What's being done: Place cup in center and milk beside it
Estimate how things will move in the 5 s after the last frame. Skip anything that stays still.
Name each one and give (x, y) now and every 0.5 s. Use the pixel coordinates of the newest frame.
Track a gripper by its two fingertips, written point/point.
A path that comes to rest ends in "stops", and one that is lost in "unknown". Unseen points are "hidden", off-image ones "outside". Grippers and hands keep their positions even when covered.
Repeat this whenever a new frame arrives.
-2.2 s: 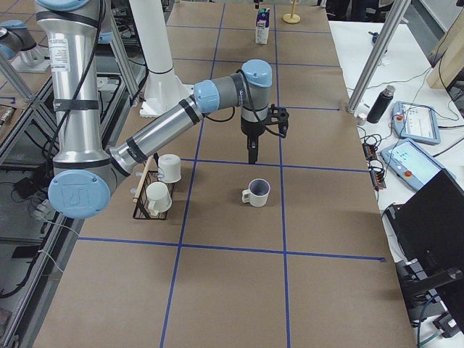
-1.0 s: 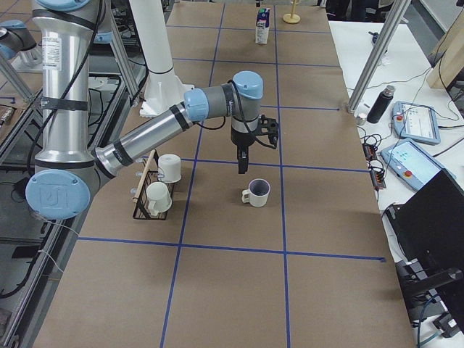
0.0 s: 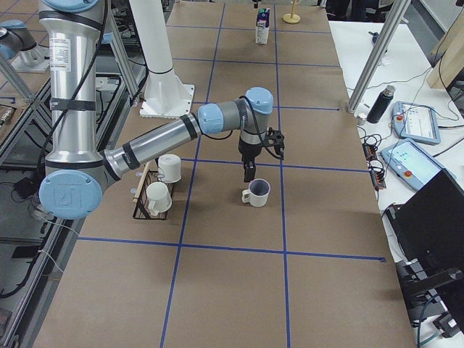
white mug: (257, 193) (257, 193) (257, 193) (257, 193) (259, 187) (263, 151) (270, 98) (275, 99) (280, 100) stops
robot's left gripper: outside/(256, 6) outside/(257, 6) outside/(257, 6) outside/(258, 6) outside/(258, 6) outside/(258, 6) (261, 0)/(258, 7) outside/(258, 6) outside/(257, 5) (262, 2)/(260, 9) (265, 7)/(264, 14)
robot's right gripper: (246, 165)/(249, 185) (255, 181)/(257, 201) (259, 185)/(261, 203) (256, 196)/(257, 211) (259, 197)/(259, 198) (265, 151)/(265, 152) (269, 101)/(269, 102) (276, 97)/(276, 97) (279, 96)/(278, 100) (280, 87)/(277, 100) (278, 88)/(274, 103)

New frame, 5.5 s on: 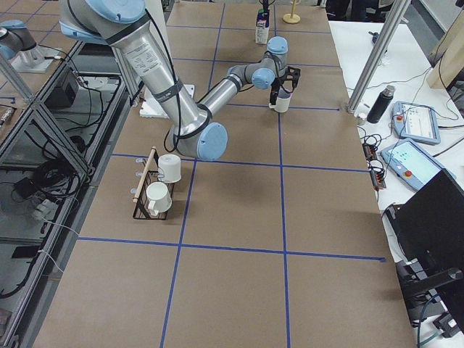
blue and white milk carton: (262, 26) (265, 26) (270, 34) (279, 55) (284, 72) (283, 79) stops
robot's left gripper: (266, 10)/(266, 16) (265, 13)/(265, 18) (273, 12)/(273, 16) (285, 33)/(285, 38) (286, 61)/(287, 66) (284, 67)/(284, 72) (281, 45)/(282, 54) (263, 13)/(261, 22) (261, 5)/(259, 14) (262, 9)/(260, 17) (261, 10)/(259, 18)
robot's right gripper: (277, 90)/(274, 104) (276, 94)/(272, 108) (265, 106)/(260, 121) (255, 120)/(251, 135) (251, 124)/(248, 139) (250, 122)/(246, 138) (250, 121)/(247, 137) (252, 125)/(249, 141) (252, 124)/(251, 142) (250, 121)/(250, 139) (249, 119)/(248, 136)

